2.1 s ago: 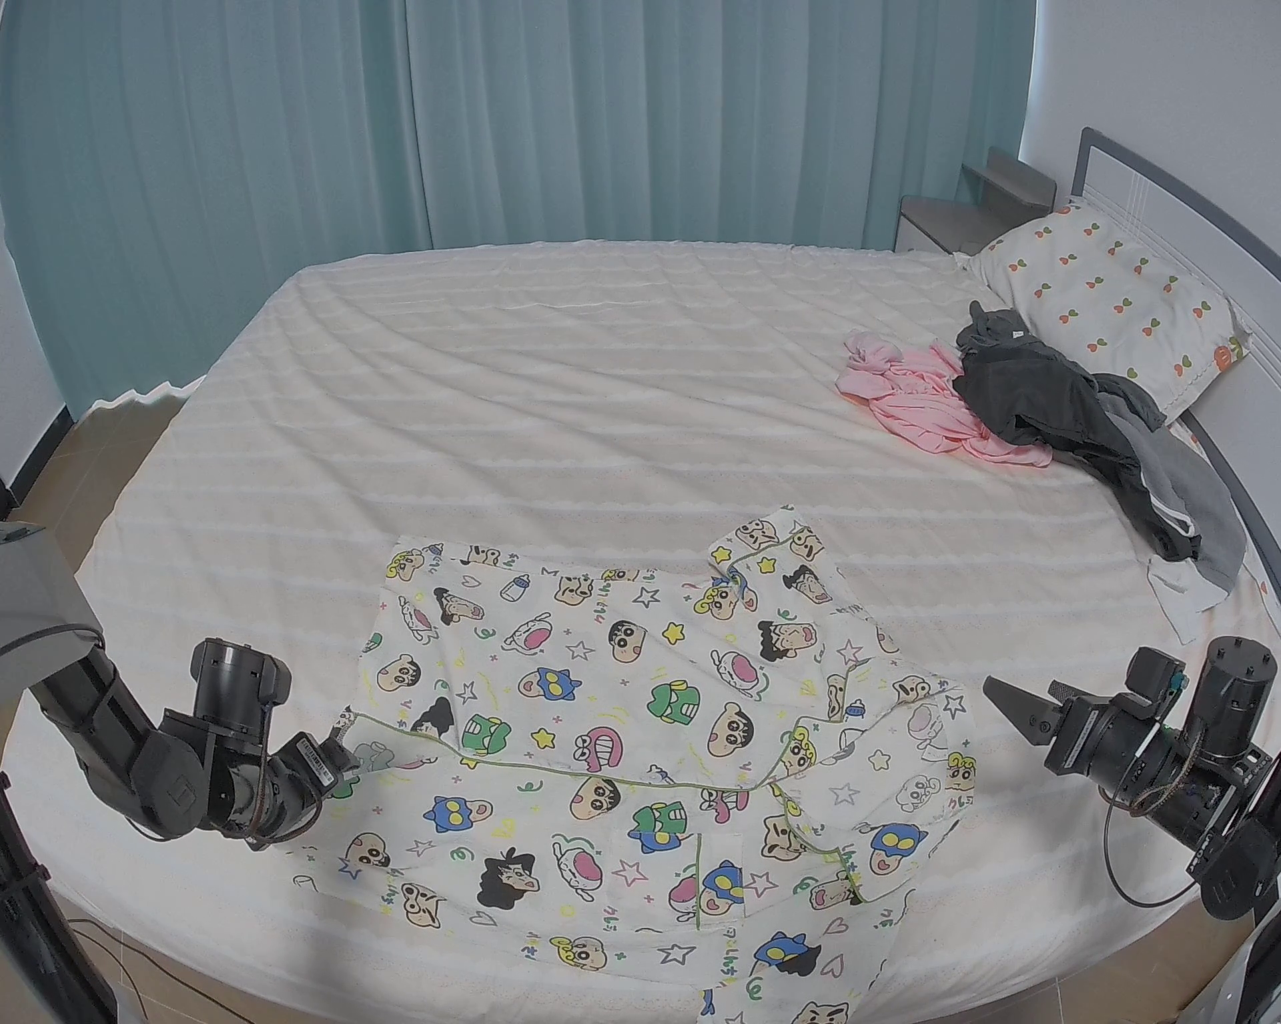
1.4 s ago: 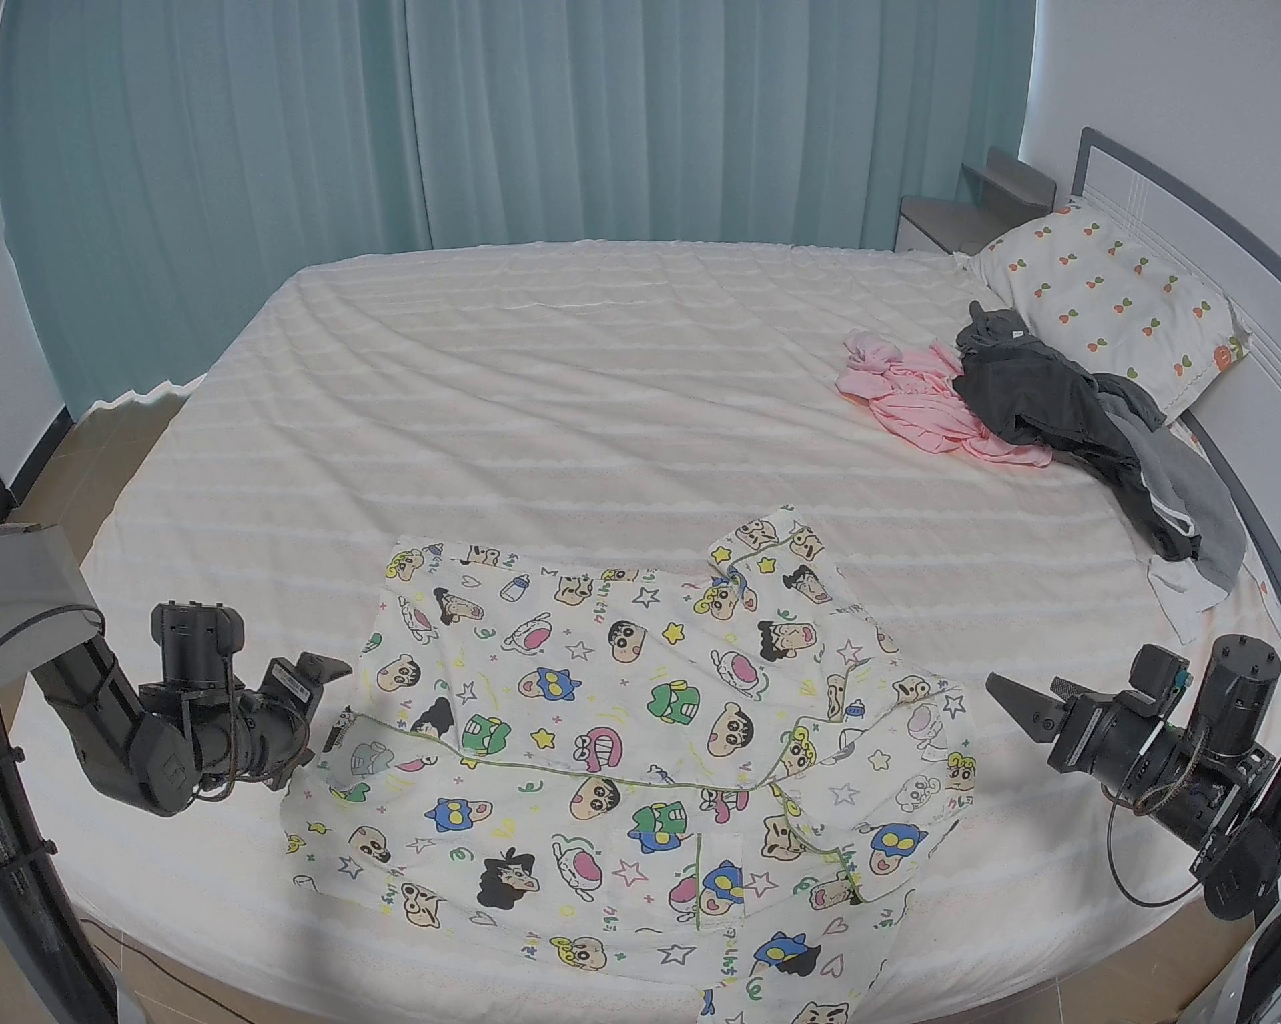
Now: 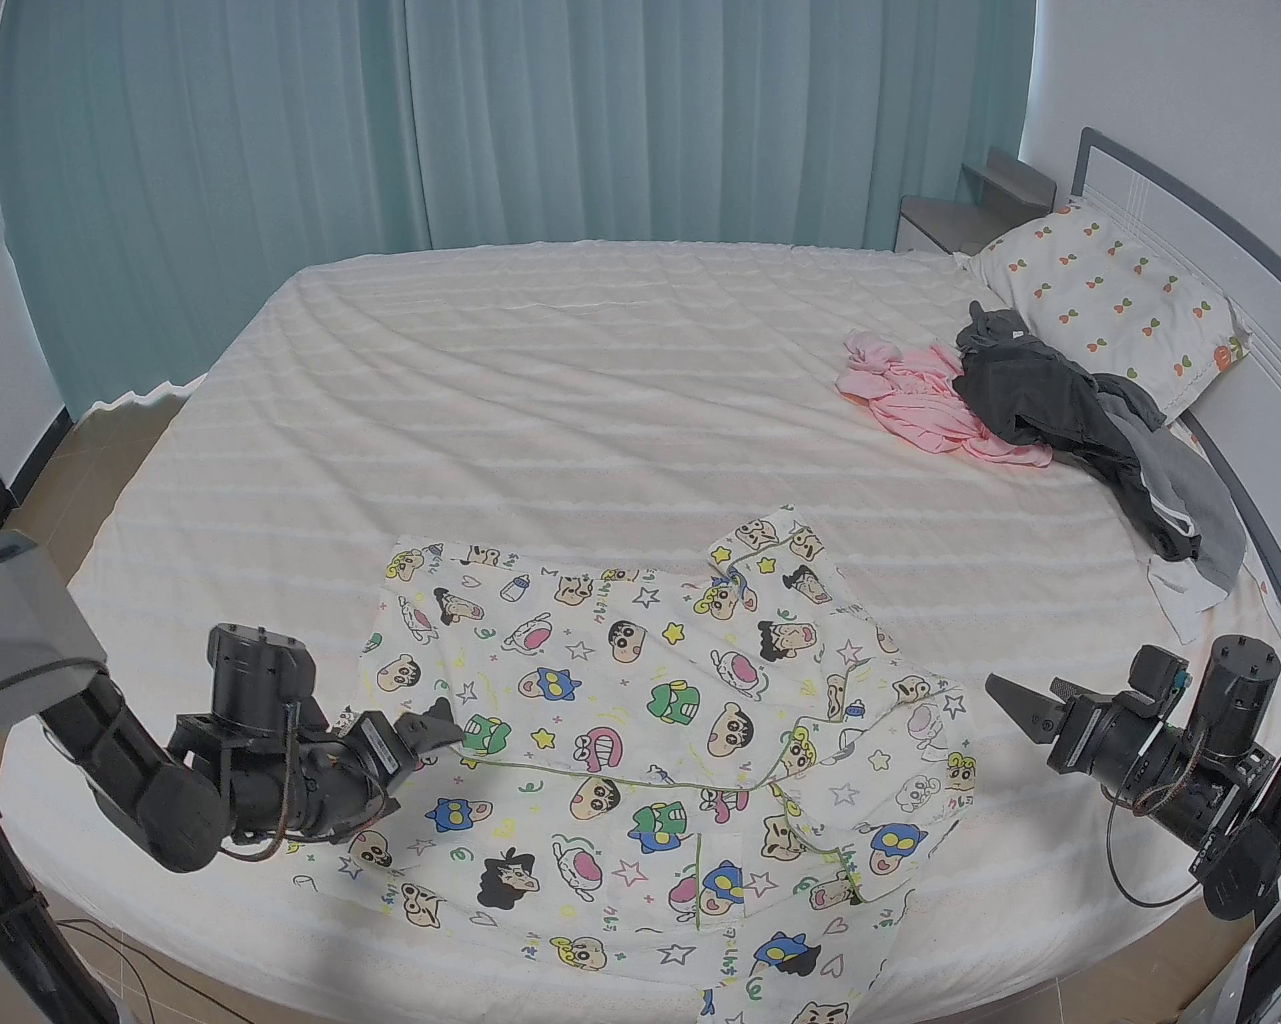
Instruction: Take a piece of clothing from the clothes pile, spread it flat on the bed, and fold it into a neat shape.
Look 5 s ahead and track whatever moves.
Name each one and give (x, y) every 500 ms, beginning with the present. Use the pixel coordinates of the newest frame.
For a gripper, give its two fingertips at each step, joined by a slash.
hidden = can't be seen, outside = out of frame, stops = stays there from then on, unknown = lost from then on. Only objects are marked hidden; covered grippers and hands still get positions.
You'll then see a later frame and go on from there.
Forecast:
white cartoon-print pajama shirt: (648, 760) (648, 760) (648, 760) (649, 751) (650, 705) (650, 658) (653, 646) (652, 646) stops
robot's left gripper: (395, 800)/(456, 734) (357, 785)/(418, 728) (318, 760)/(369, 699) (295, 778)/(336, 705) (308, 850)/(341, 768) (304, 849)/(344, 775) (312, 797)/(349, 726) (320, 776)/(357, 707) (332, 736)/(333, 733) (295, 720)/(296, 716) (294, 720)/(295, 717)
robot's right gripper: (992, 681)/(1055, 686) (991, 682)/(1054, 688) (991, 682)/(1054, 688) (974, 718)/(1038, 722) (920, 788)/(988, 788) (916, 794)/(985, 794) (911, 796)/(983, 795) (908, 798)/(980, 798) (853, 848)/(929, 836) (776, 878)/(859, 860) (729, 871)/(814, 851)

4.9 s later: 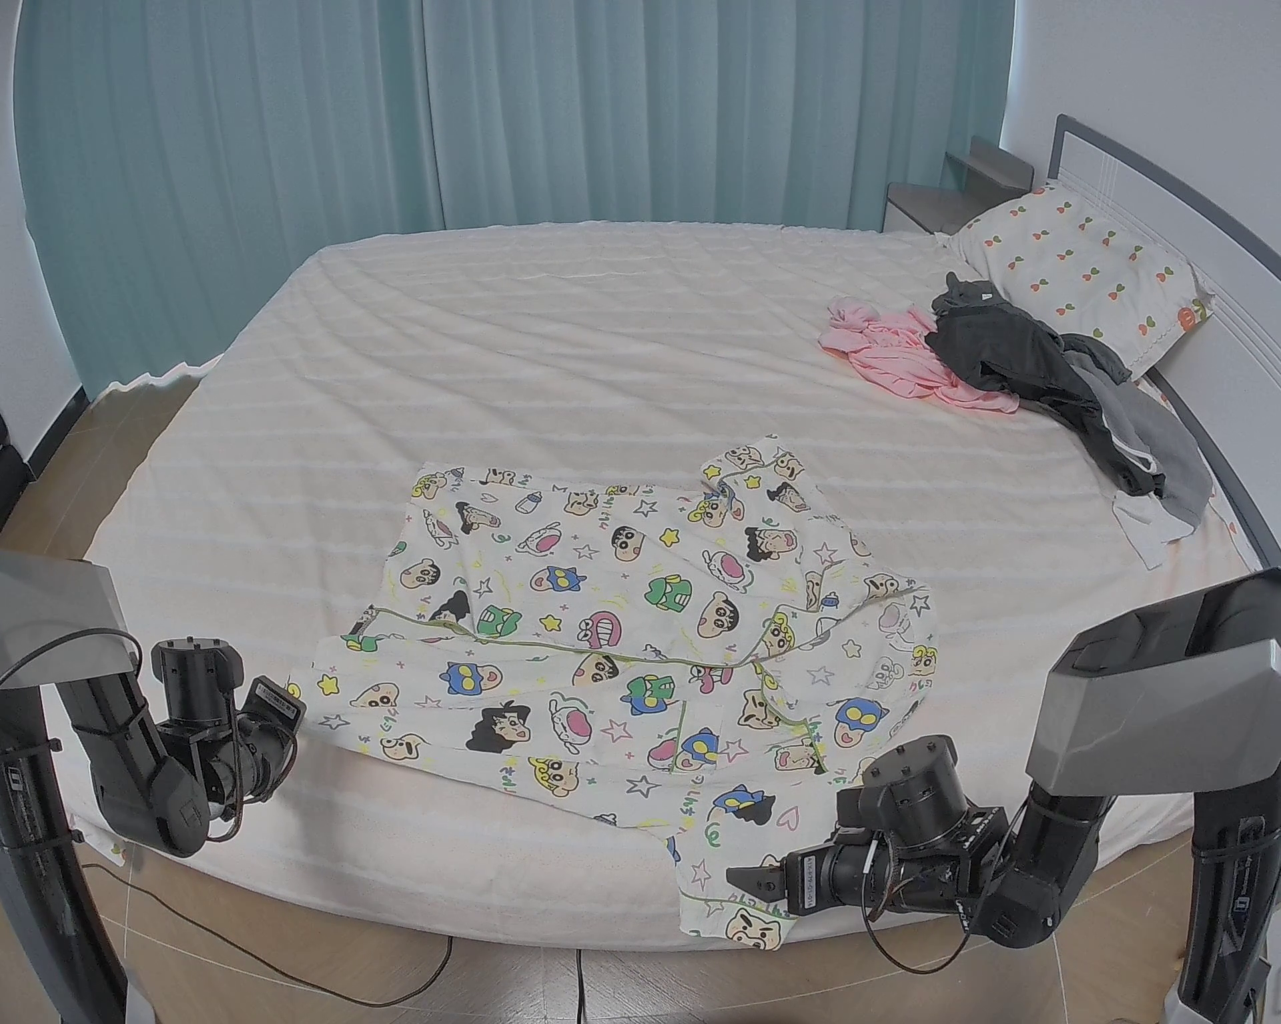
white cartoon-print pajama shirt: (643, 642) (643, 644) (644, 648) (644, 663) (641, 684) (640, 683) (642, 653) (643, 635) (641, 626) stops
robot's left gripper: (293, 720)/(295, 716) (299, 725)/(300, 722) (303, 737)/(305, 733) (307, 788)/(309, 785) (311, 835)/(313, 833) (312, 831)/(314, 828) (302, 729)/(304, 727) (337, 662)/(340, 659) (366, 611)/(368, 608) (353, 633)/(402, 576) (312, 634)/(364, 565)
robot's right gripper: (733, 870)/(817, 851) (744, 851)/(807, 839) (794, 864)/(798, 863) (821, 884)/(825, 883) (830, 923)/(834, 922) (818, 897)/(822, 895) (855, 766)/(858, 766) (858, 696)/(861, 696) (857, 670)/(860, 670) (822, 651)/(886, 660) (866, 635)/(931, 649)

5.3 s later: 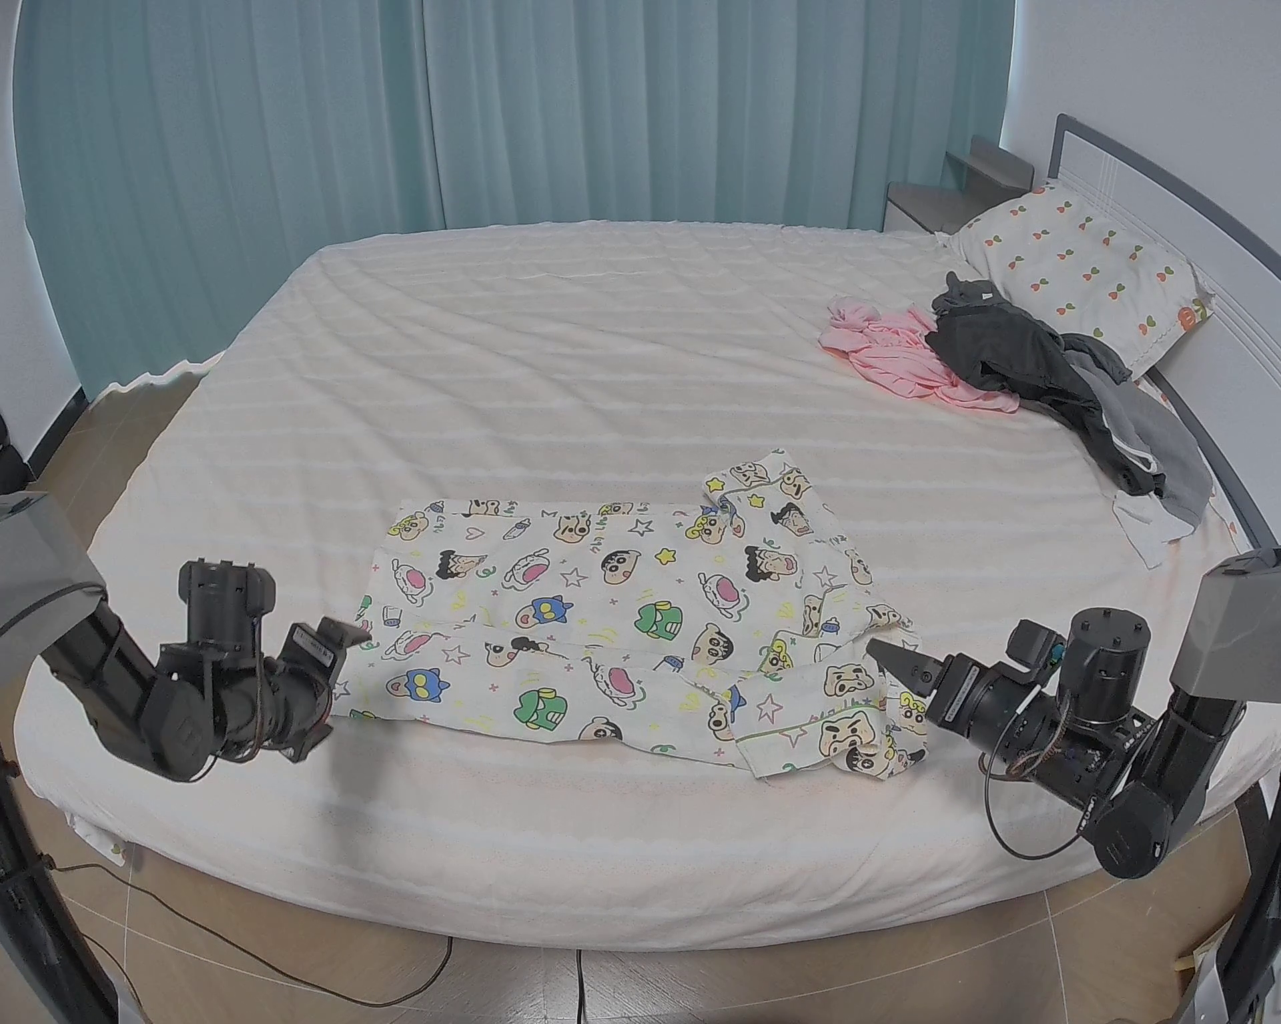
robot's left gripper: (328, 723)/(364, 639) (333, 768)/(348, 676) (337, 803)/(355, 716) (340, 813)/(361, 728) (341, 818)/(364, 734) stops
robot's right gripper: (873, 646)/(932, 674) (863, 722)/(910, 741) (848, 689)/(892, 708) (889, 693)/(891, 694) (900, 709)/(902, 709) (850, 717)/(887, 726) (767, 777)/(841, 809) (751, 761)/(829, 795) (775, 758)/(801, 773) (790, 738)/(793, 741) (773, 628)/(777, 631)

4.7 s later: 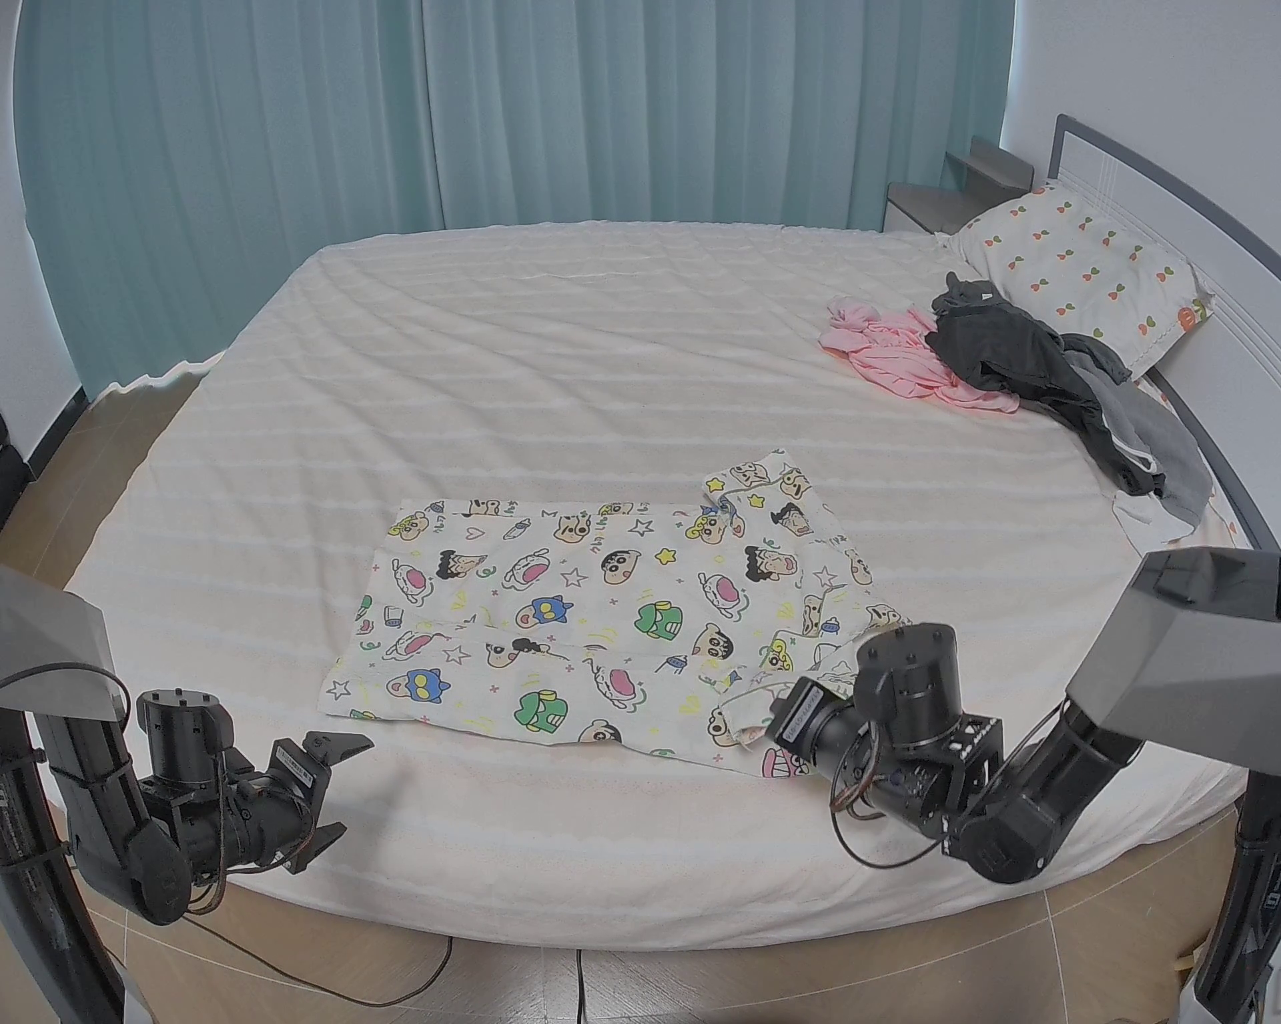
robot's right gripper: (778, 704)/(782, 706) (798, 590)/(801, 593) (822, 550)/(826, 553) (830, 541)/(834, 544) (813, 583)/(818, 585) (796, 651)/(800, 653) (786, 739)/(791, 740) (773, 767)/(806, 778) (751, 744)/(843, 779) (711, 709)/(792, 752) (764, 705)/(827, 752)

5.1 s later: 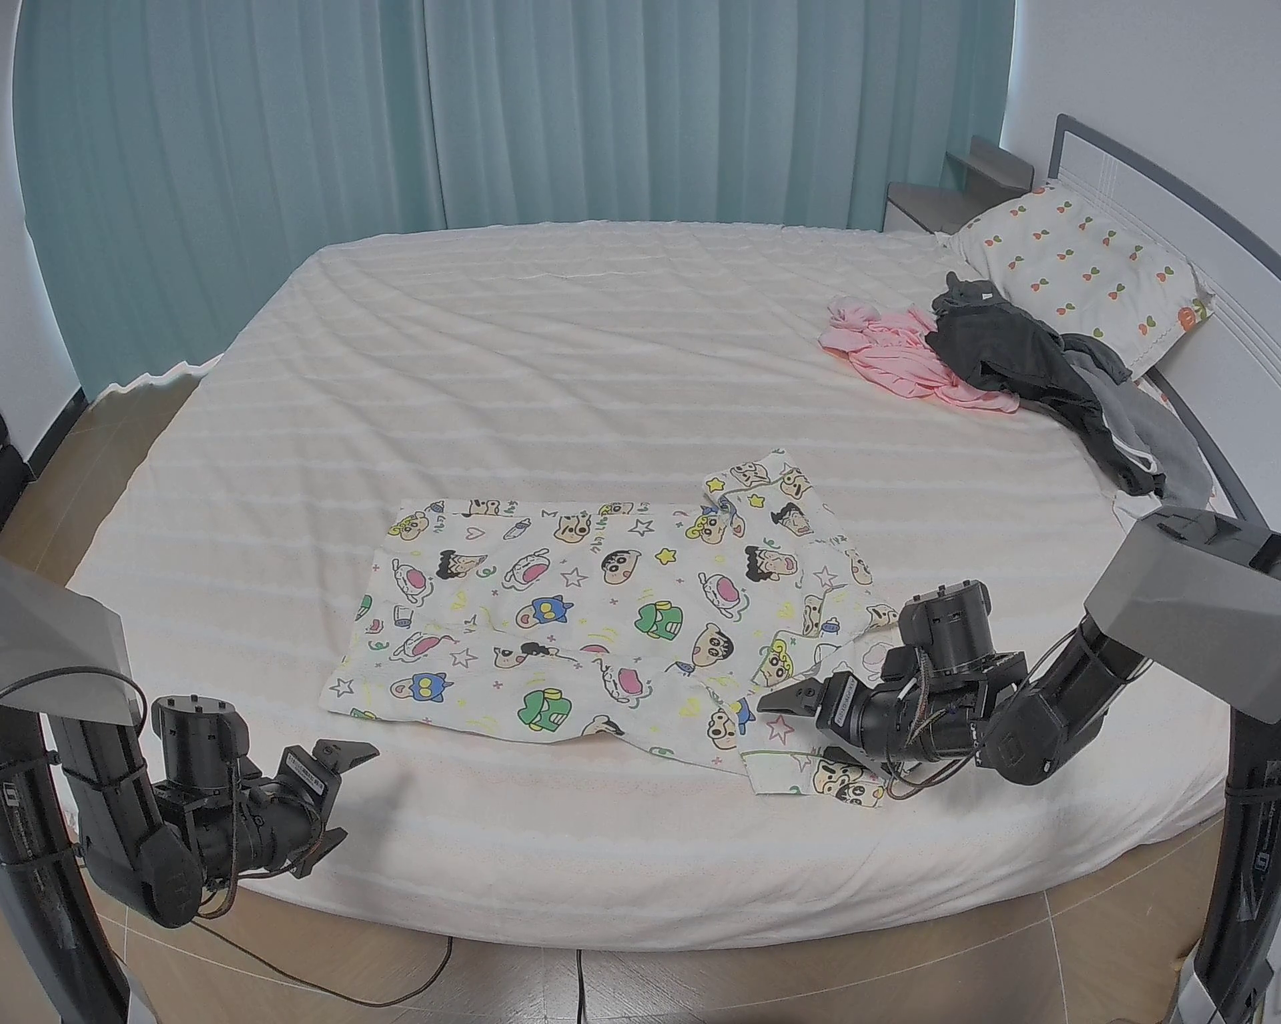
white cartoon-print pajama shirt: (640, 626) (640, 626) (640, 672) (639, 719) (638, 736) (638, 736) (638, 736) (638, 736) (636, 739) stops
robot's left gripper: (344, 830)/(373, 752) (342, 809)/(365, 730) (319, 773)/(332, 689) (283, 679)/(335, 641) (308, 728)/(370, 717) (317, 727)/(369, 737) (334, 739)/(385, 750) (355, 762)/(364, 763) (334, 781)/(337, 781) (316, 796)/(319, 797) (312, 793)/(327, 795)
robot's right gripper: (764, 705)/(827, 752) (809, 663)/(868, 717) (884, 641)/(921, 693) (874, 687)/(915, 733) (865, 703)/(907, 747) (855, 717)/(899, 759) (852, 721)/(896, 762) (851, 726)/(896, 767) (851, 728)/(896, 769) stops

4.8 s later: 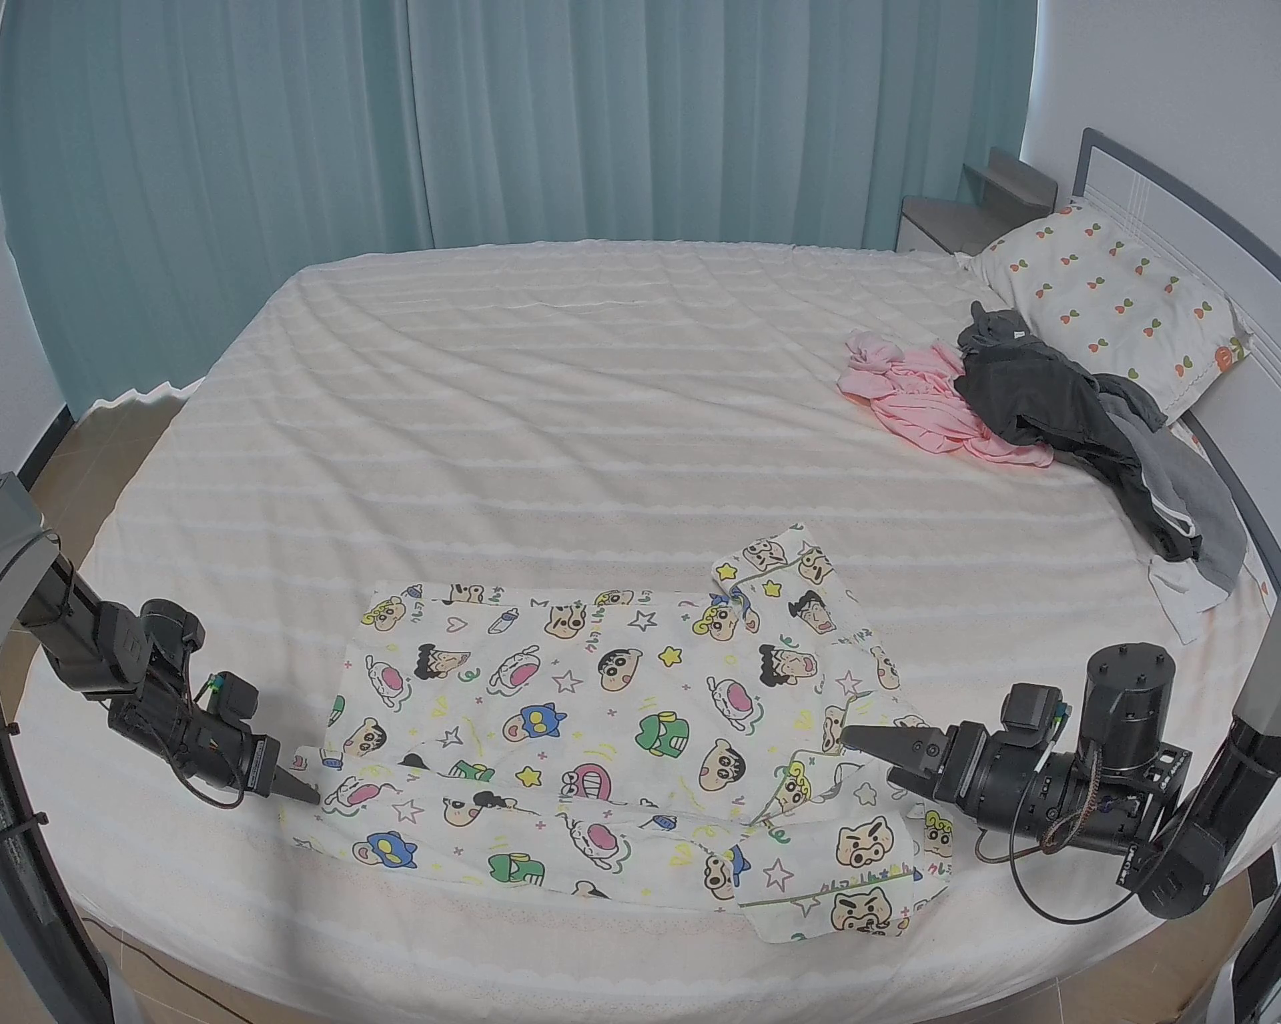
white cartoon-print pajama shirt: (631, 744) (631, 744) (631, 744) (631, 757) (631, 784) (631, 794) (630, 793) (628, 788) stops
robot's left gripper: (314, 798)/(316, 799) (298, 780)/(352, 770) (273, 690)/(325, 655) (287, 620)/(338, 577) (323, 642)/(385, 612) (347, 661)/(407, 633) (392, 640)/(400, 636) (378, 596)/(381, 594) (367, 594)/(370, 592) (363, 610)/(366, 608) (354, 598)/(357, 596)
robot's right gripper: (846, 735)/(893, 774) (847, 735)/(894, 774) (854, 672)/(908, 721) (851, 594)/(908, 644) (847, 609)/(905, 655) (854, 625)/(912, 667) (855, 628)/(914, 663) (842, 633)/(895, 661) (806, 622)/(857, 646) (813, 644)/(815, 645) (836, 602)/(838, 602)

